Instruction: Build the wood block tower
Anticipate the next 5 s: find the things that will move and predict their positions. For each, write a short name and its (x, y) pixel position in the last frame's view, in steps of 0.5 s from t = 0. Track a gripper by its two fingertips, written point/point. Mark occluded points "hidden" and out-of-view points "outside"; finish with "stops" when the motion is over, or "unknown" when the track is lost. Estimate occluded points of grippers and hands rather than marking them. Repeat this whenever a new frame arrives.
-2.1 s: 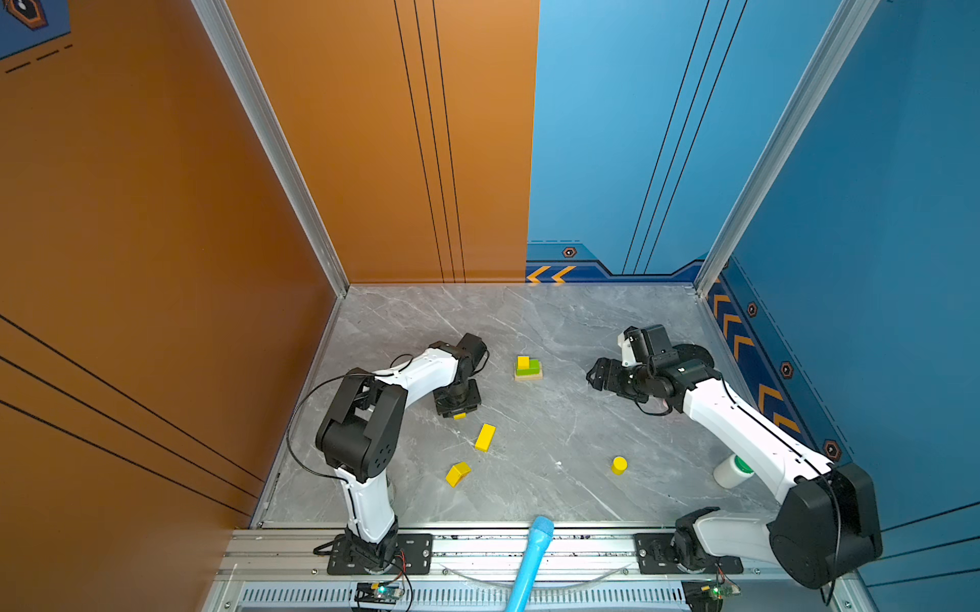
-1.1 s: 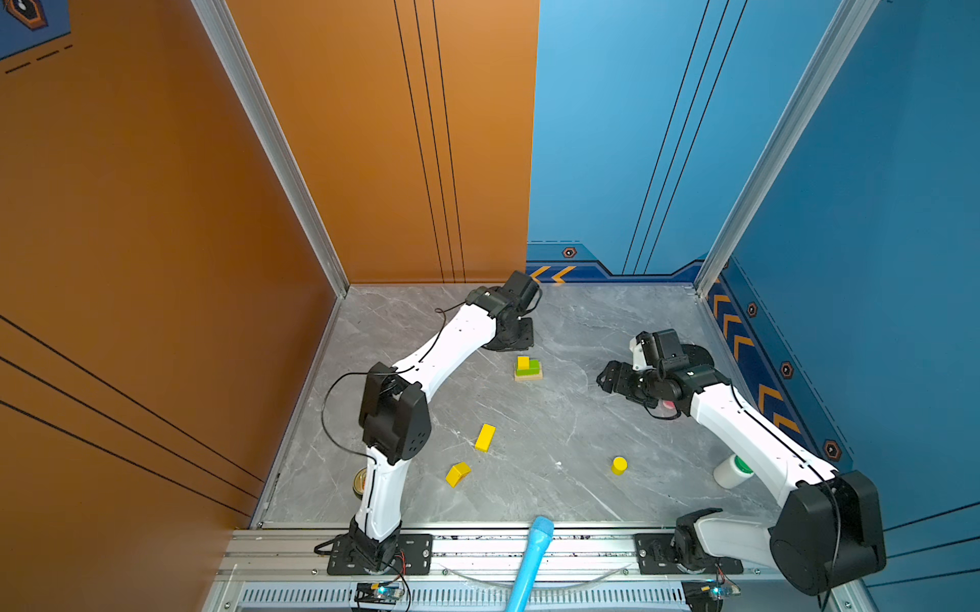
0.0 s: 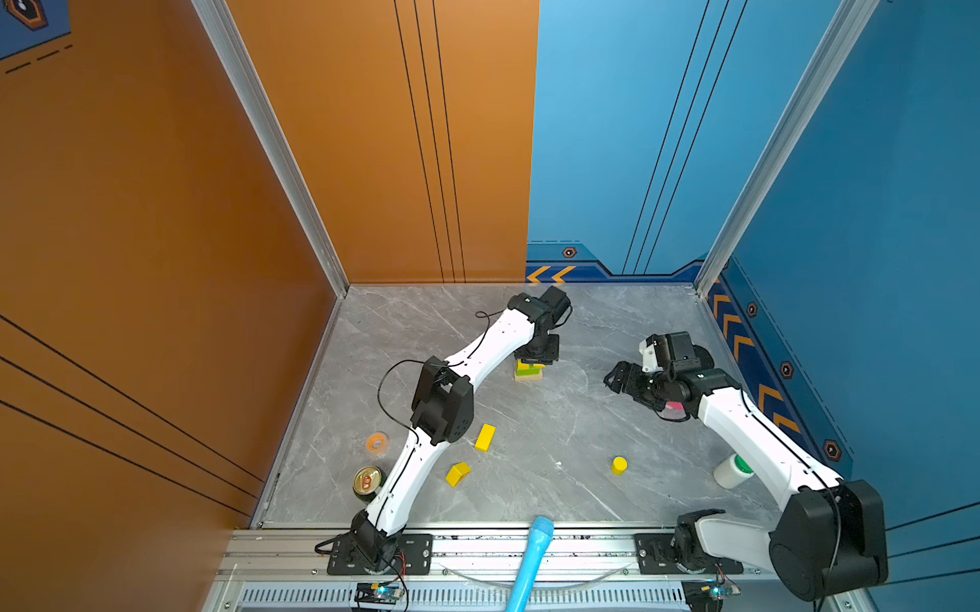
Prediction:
robot's left gripper: (536, 362)/(547, 363) (534, 363)/(545, 363) (533, 364)/(543, 364) (531, 364)/(541, 364) (529, 363)/(542, 363) (528, 363)/(543, 362) (529, 362)/(543, 362) (529, 361)/(543, 361) (530, 356)/(545, 356) (531, 339)/(547, 339) (497, 336)/(510, 334)
robot's right gripper: (605, 380)/(632, 393) (605, 381)/(632, 394) (605, 381)/(632, 394) (605, 381)/(632, 394) (605, 381)/(632, 394) (605, 381)/(631, 394) (605, 382)/(631, 394) (605, 382)/(631, 394) (605, 382)/(631, 394) (599, 380)/(625, 392) (570, 366)/(587, 374)

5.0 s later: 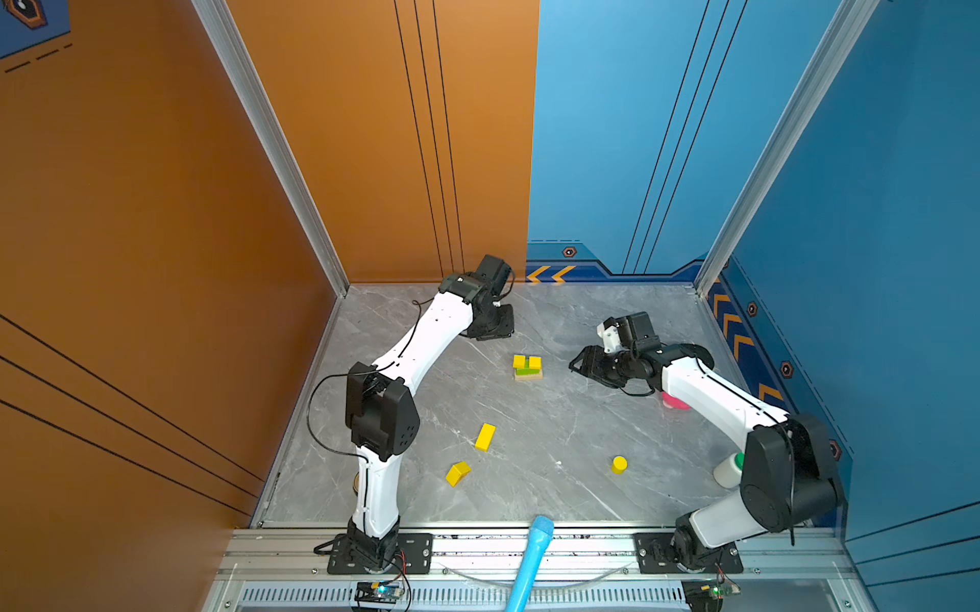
robot's left gripper: (497, 336)/(510, 334) (500, 351)/(511, 349) (505, 347)/(514, 344) (508, 355)/(517, 353) (510, 358)/(518, 356) stops
robot's right gripper: (570, 366)/(587, 374) (544, 354)/(557, 360) (536, 354)/(547, 359) (536, 360)/(546, 365) (536, 359)/(544, 362) stops

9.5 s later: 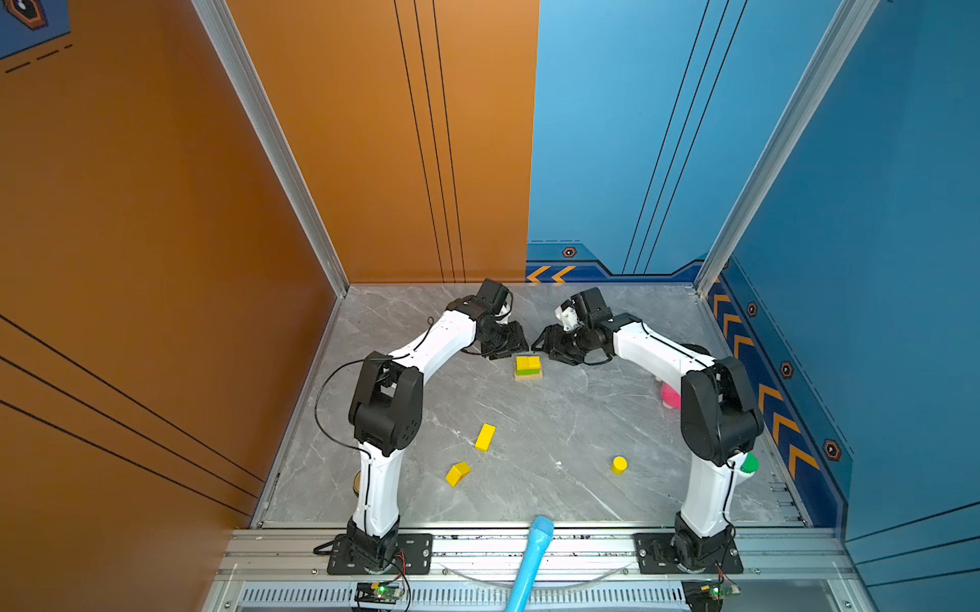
robot's left gripper: (513, 354)/(529, 349) (495, 349)/(513, 344) (454, 365)/(471, 359) (424, 383)/(442, 376) (410, 393)/(429, 385) (407, 393)/(426, 384) (406, 392)/(426, 384) (406, 392)/(426, 384) (407, 392)/(426, 384) (406, 389)/(426, 382) (414, 381)/(434, 375)
robot's right gripper: (532, 348)/(549, 356) (546, 346)/(566, 350) (518, 381)/(542, 372) (487, 455)/(507, 427) (480, 455)/(497, 426) (478, 446)/(496, 419) (479, 450)/(496, 424) (481, 447)/(494, 427) (481, 444)/(494, 426) (477, 425)/(495, 412) (503, 386)/(525, 380)

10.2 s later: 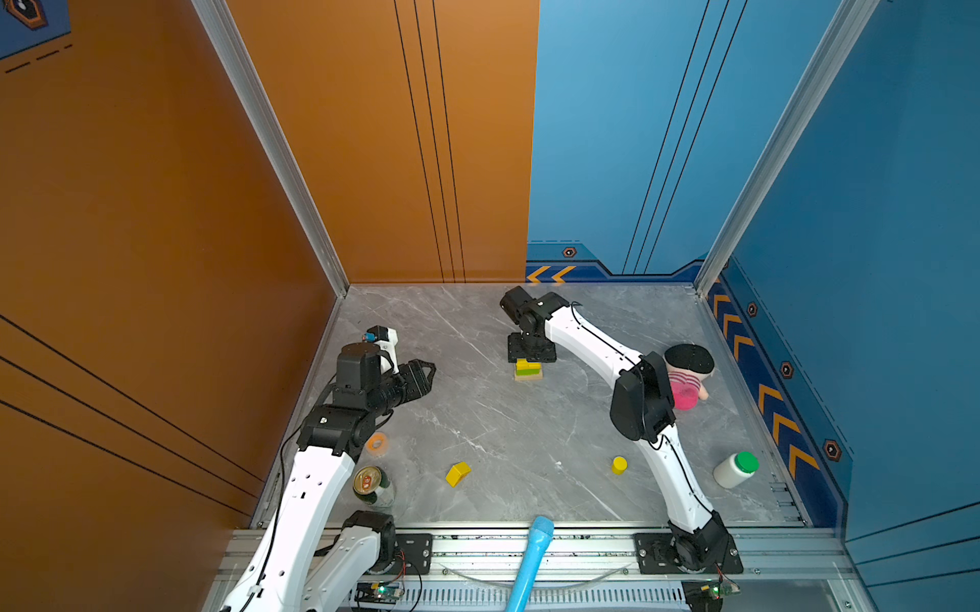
robot's left gripper: (416, 374)/(434, 367) (416, 374)/(434, 367) (416, 374)/(434, 367) (416, 374)/(434, 367) (416, 374)/(434, 367) (416, 374)/(434, 367) (418, 374)/(436, 368) (440, 380)/(458, 377) (485, 374)/(505, 377) (545, 372)/(568, 383) (592, 398)/(614, 418)
robot's right gripper: (516, 360)/(541, 360) (516, 360)/(542, 359) (516, 360)/(543, 360) (515, 361)/(543, 360) (517, 362)/(545, 362) (515, 362)/(546, 362) (515, 345)/(551, 346) (552, 352)/(586, 355) (592, 357)/(613, 363) (629, 358)/(650, 369) (658, 362)/(678, 376)

